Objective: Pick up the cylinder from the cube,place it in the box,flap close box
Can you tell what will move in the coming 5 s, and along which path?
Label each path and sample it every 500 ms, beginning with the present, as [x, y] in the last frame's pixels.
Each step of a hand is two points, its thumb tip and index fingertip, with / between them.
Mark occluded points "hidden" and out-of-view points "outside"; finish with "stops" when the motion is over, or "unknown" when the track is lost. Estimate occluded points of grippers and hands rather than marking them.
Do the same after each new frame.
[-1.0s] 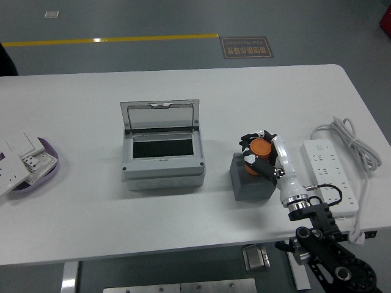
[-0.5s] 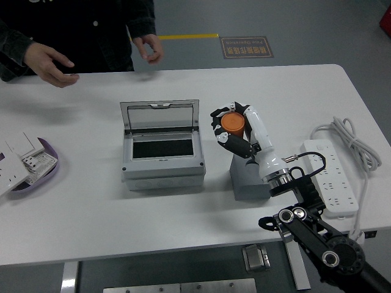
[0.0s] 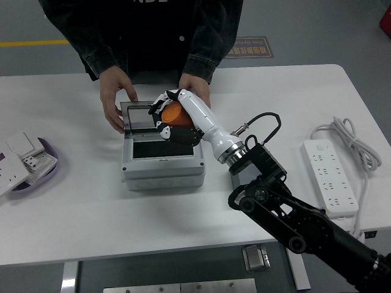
orange cylinder: [178, 118] [162, 146] [167, 150] [164, 150] [158, 148] stops
transparent hinged box lid: [161, 115] [161, 115] [161, 115] [161, 115] [161, 115] [160, 116] [160, 116] [160, 117] [160, 118] [160, 120] [161, 131]
white and black robot hand: [158, 125]/[150, 112] [147, 159]/[137, 137] [152, 161]/[143, 142] [146, 161]/[135, 137] [138, 159]/[132, 122] [149, 112]/[153, 74] [155, 112]/[156, 80] [154, 105]/[154, 77] [163, 107]/[162, 83] [161, 113]/[159, 91] [155, 136]/[152, 115]
human hand on the right: [180, 99]/[202, 123] [181, 100]/[201, 126] [183, 100]/[201, 126] [183, 100]/[201, 127] [183, 100]/[201, 127] [184, 101]/[201, 127] [184, 101]/[201, 128] [184, 101]/[201, 128] [185, 103]/[201, 128] stops

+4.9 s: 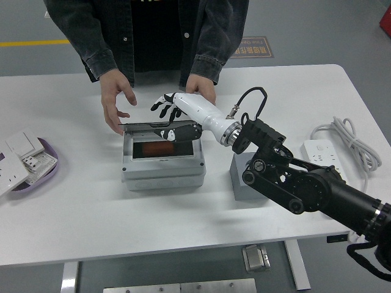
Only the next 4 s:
transparent hinged box lid: [161, 128] [162, 145] stops
white and black robot hand: [155, 131]/[152, 110] [156, 157]/[152, 133] [211, 117]/[212, 96] [264, 96]/[269, 79] [303, 107]/[309, 92] [323, 122]/[330, 106] [331, 119]/[340, 103] [328, 120]/[337, 104] [326, 122]/[335, 106]
human hand on the right: [186, 103]/[204, 125] [185, 112]/[208, 127] outside outside outside outside outside outside outside

